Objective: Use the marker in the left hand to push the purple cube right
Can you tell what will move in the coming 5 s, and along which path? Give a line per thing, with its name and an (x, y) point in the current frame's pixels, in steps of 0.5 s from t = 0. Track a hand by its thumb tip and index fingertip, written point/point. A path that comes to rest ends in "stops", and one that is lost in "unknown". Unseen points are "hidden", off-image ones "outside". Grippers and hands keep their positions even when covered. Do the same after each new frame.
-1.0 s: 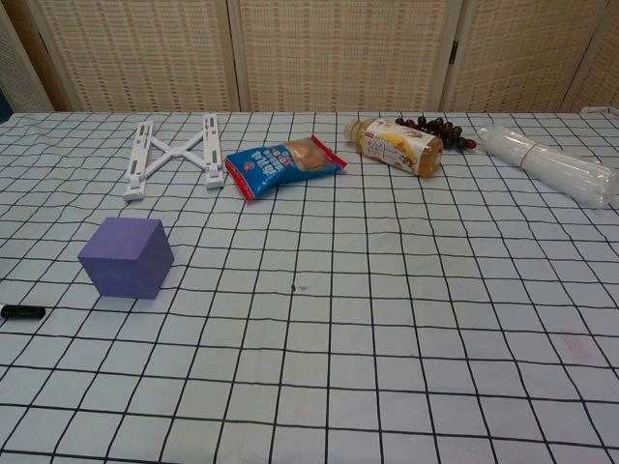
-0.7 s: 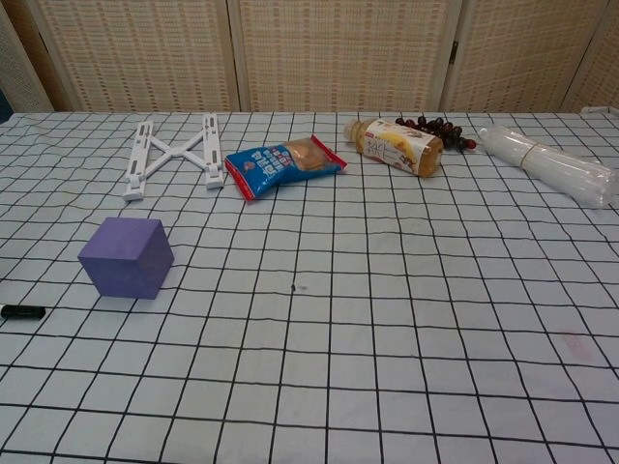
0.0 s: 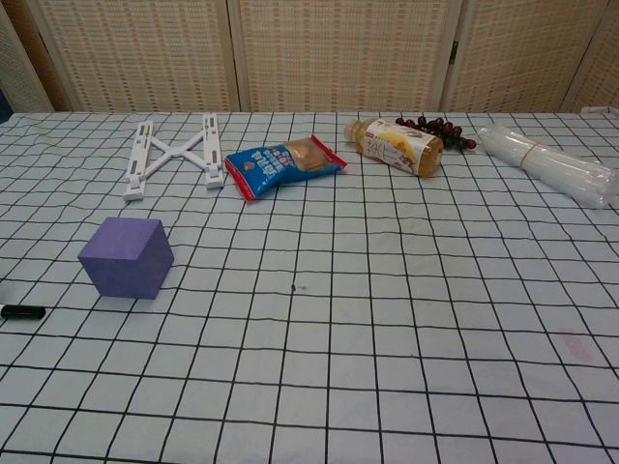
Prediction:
purple cube: (128, 257) (128, 257) (128, 257) (128, 257) (128, 257) (128, 257) (146, 258) (193, 259) (239, 253) (270, 245) (298, 238)
green marker with black cap: (0, 311) (0, 311) (0, 311) (0, 283) (6, 242) (26, 239) (62, 250) (110, 252) (158, 245) (190, 236) (221, 230)
left robot hand: outside (0, 323)/(2, 295) outside outside outside (12, 248)/(26, 232) (48, 258)/(63, 242) (96, 259)/(110, 244) (143, 252)/(156, 236) (175, 242)/(187, 228) (204, 237)/(216, 223)

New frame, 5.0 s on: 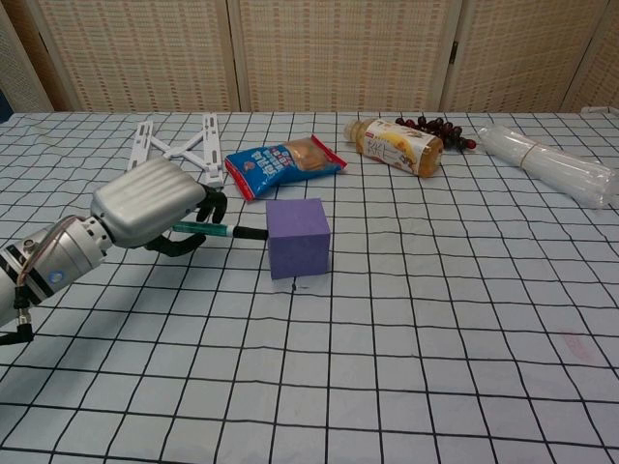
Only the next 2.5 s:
purple cube: (298, 238) (330, 234) (348, 232) (368, 226) (386, 220) (384, 223)
green marker with black cap: (221, 230) (252, 227) (273, 239) (294, 233) (316, 225) (234, 213)
left robot hand: (204, 237)/(216, 223) (236, 234)/(248, 219) (257, 246)/(269, 231) (277, 240)/(288, 226) (298, 231)/(308, 218) (219, 221)/(231, 206)

